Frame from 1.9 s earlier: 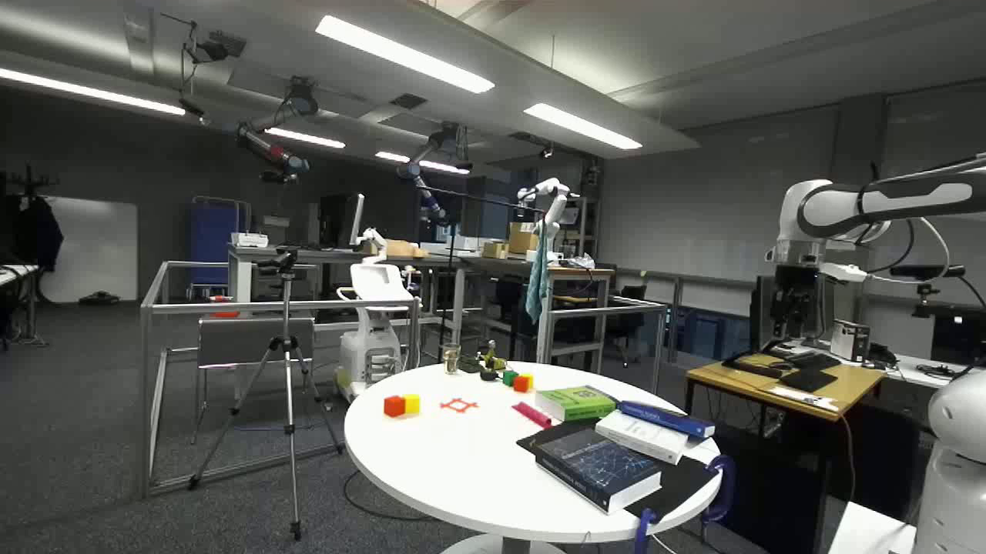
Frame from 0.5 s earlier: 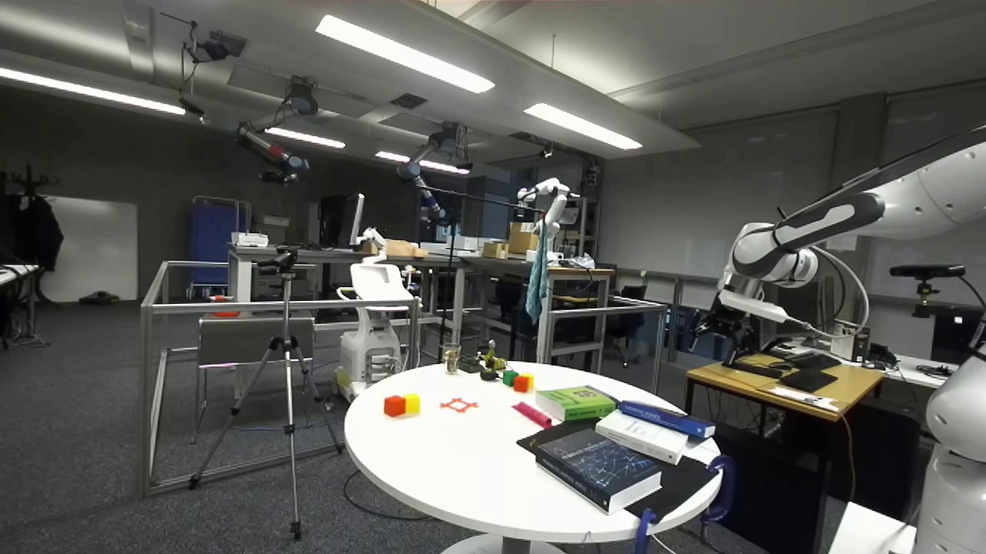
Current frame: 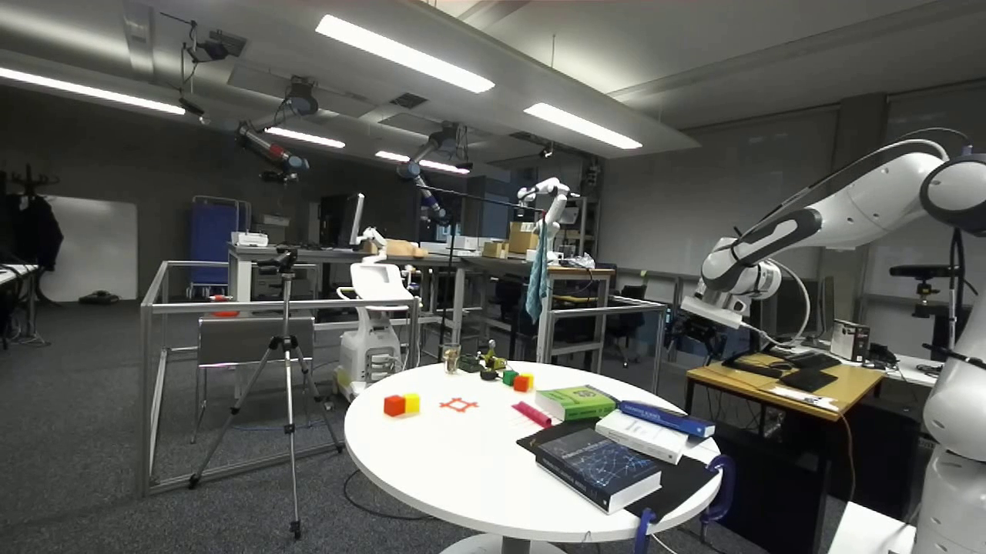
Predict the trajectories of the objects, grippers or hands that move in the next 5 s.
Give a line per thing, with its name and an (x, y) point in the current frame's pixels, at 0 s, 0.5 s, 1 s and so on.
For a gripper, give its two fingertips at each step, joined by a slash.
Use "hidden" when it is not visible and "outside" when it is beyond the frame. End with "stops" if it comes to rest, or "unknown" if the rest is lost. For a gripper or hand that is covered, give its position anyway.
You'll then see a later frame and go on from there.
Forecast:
gripper: (702, 366)/(670, 352) (691, 357)/(663, 343) (696, 351)/(670, 339) (722, 351)/(695, 341) (740, 371)/(713, 363) (742, 383)/(715, 376) (741, 386)/(714, 379) (735, 400)/(705, 395) (718, 407)/(690, 402) (697, 407)/(672, 398) (694, 406)/(669, 397)

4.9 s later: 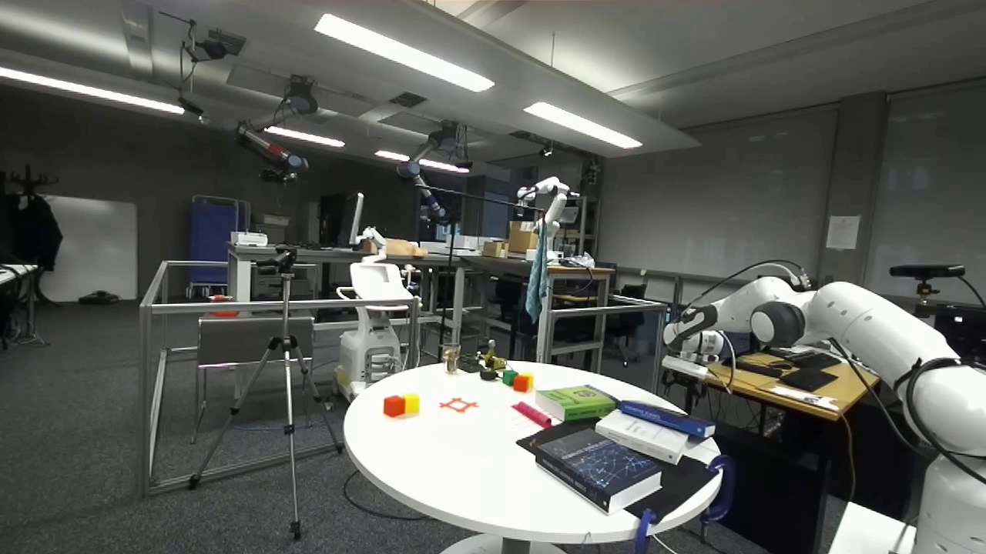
gripper: (694, 405)/(669, 396) (693, 409)/(668, 400) (693, 413)/(669, 404) (701, 418)/(675, 411) (705, 420)/(678, 415) (703, 421)/(676, 416) (695, 422)/(668, 418) (686, 416)/(659, 413) (679, 413)/(652, 410) stops

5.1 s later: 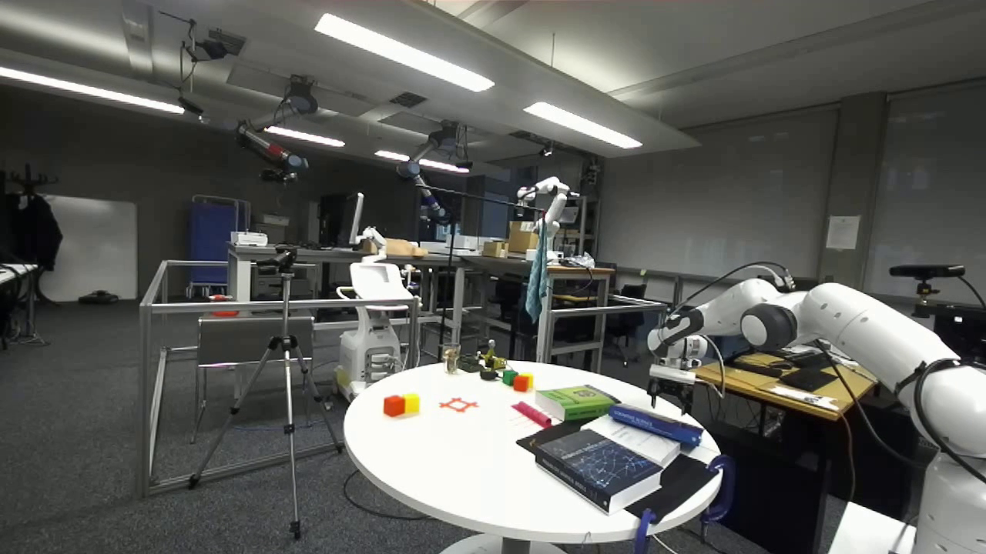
gripper: (682, 414)/(656, 408) (681, 422)/(655, 415) (681, 429)/(654, 422) (681, 428)/(654, 421) (682, 425)/(655, 418) (686, 424)/(658, 418) (690, 423)/(662, 419) (690, 425)/(662, 420) (695, 424)/(667, 421) (708, 426)/(678, 422) (710, 433)/(680, 424)

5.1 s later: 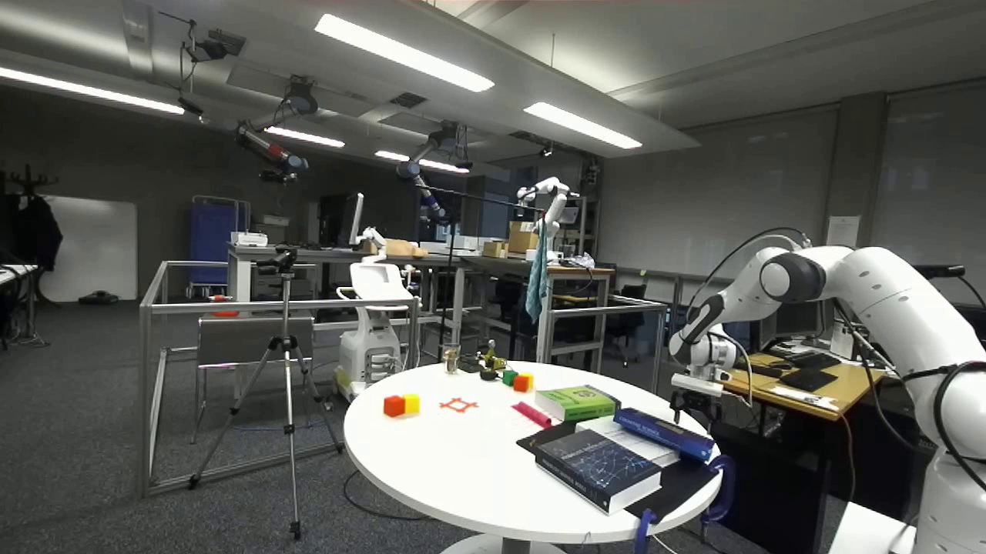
gripper: (708, 433)/(679, 424) (706, 435)/(677, 424) (711, 437)/(682, 427) (718, 441)/(687, 432) (720, 443)/(689, 433) (718, 442)/(688, 433) (716, 439)/(685, 430) (711, 442)/(680, 432) (709, 436)/(678, 425) (710, 414)/(682, 402) (706, 387)/(685, 376)

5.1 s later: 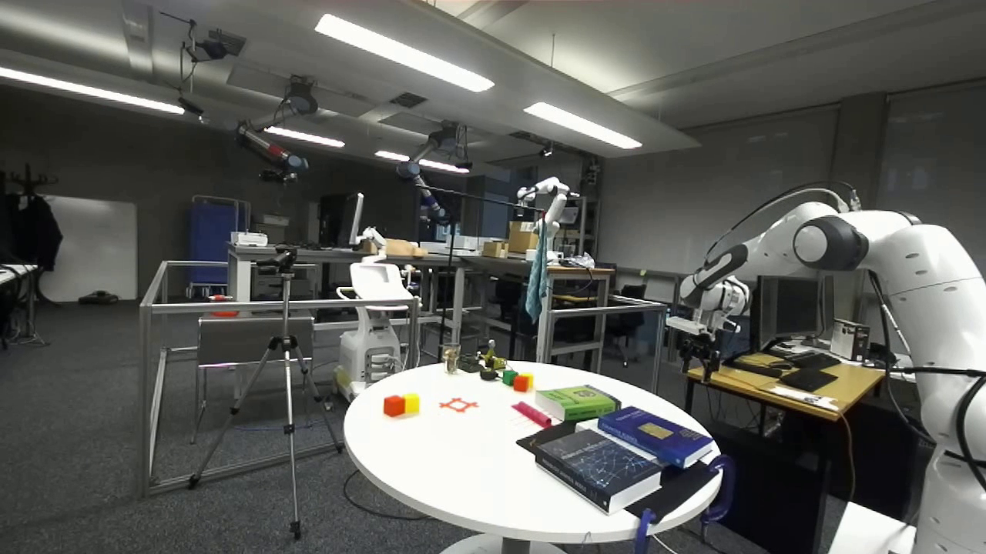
gripper: (705, 382)/(685, 372) (709, 366)/(694, 364) (708, 370)/(698, 370) (708, 372)/(697, 372) (706, 377)/(699, 378) (695, 385)/(697, 391) (689, 390)/(696, 399) (688, 400)/(695, 410) (686, 409)/(694, 423) stops

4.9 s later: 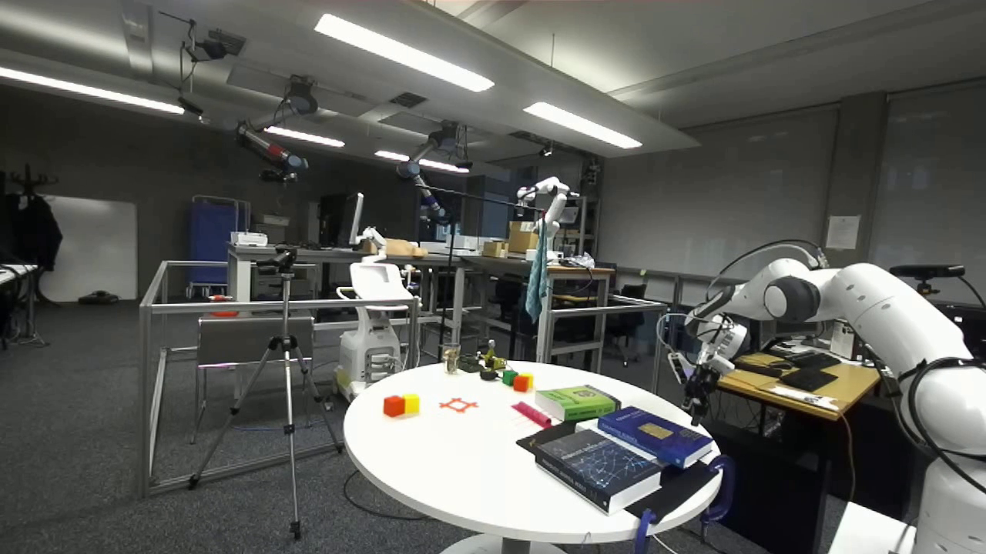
gripper: (687, 411)/(695, 426) (683, 412)/(690, 430) (679, 409)/(686, 428) (680, 410)/(685, 432) (680, 413)/(685, 435) (682, 419)/(687, 441) (684, 413)/(687, 438) (683, 417)/(686, 442) stops

